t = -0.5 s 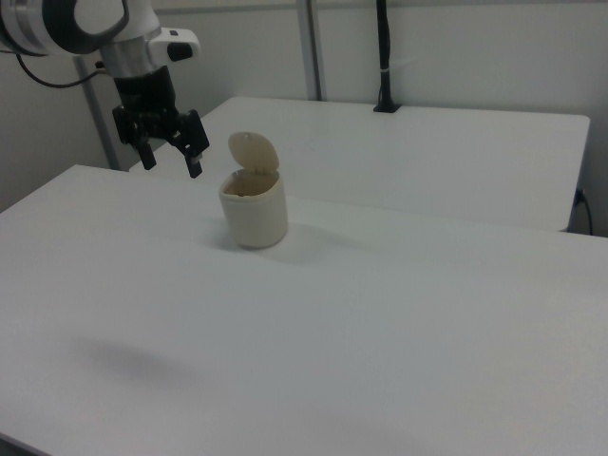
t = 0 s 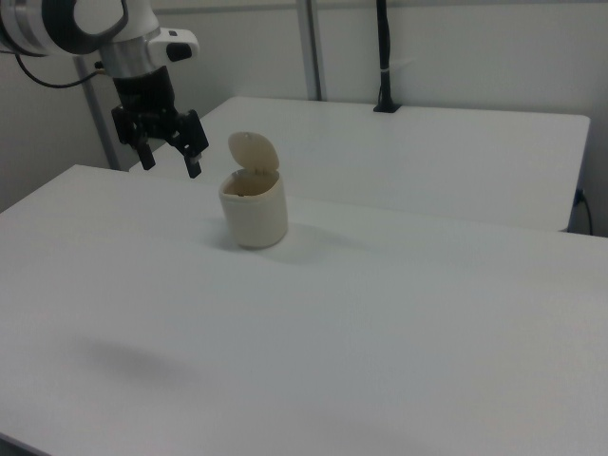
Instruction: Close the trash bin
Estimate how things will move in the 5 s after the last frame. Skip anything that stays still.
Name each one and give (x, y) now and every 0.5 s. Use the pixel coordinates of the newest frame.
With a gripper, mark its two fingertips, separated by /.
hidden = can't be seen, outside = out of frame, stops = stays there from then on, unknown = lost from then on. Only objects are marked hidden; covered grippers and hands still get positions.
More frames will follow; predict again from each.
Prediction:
cream trash bin lid: (254, 153) (254, 153) (254, 153) (254, 153) (254, 153) (254, 153) (254, 153) (253, 160) (252, 167) (251, 174) (251, 178)
gripper: (196, 174)/(154, 167) (199, 174)/(153, 171) (221, 167)/(195, 165) (222, 133)/(222, 132) (248, 114)/(248, 114) (255, 120)/(254, 120) (253, 129)/(253, 129) (252, 130)/(252, 129) (249, 146)/(249, 146) (247, 173)/(247, 172) (248, 188)/(248, 188)

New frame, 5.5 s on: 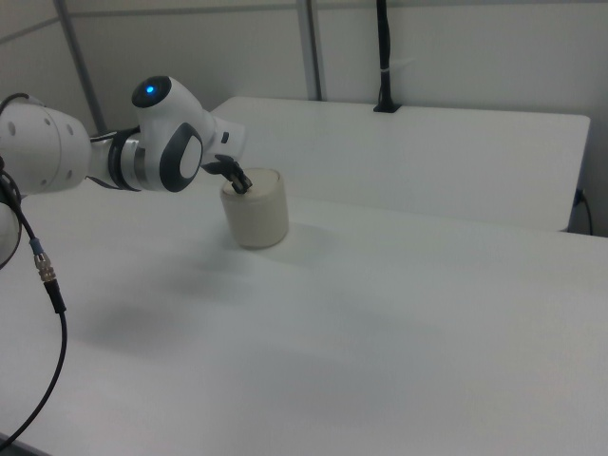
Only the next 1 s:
gripper: (249, 185)/(249, 185) (224, 156)/(222, 153) (184, 173)/(166, 155)

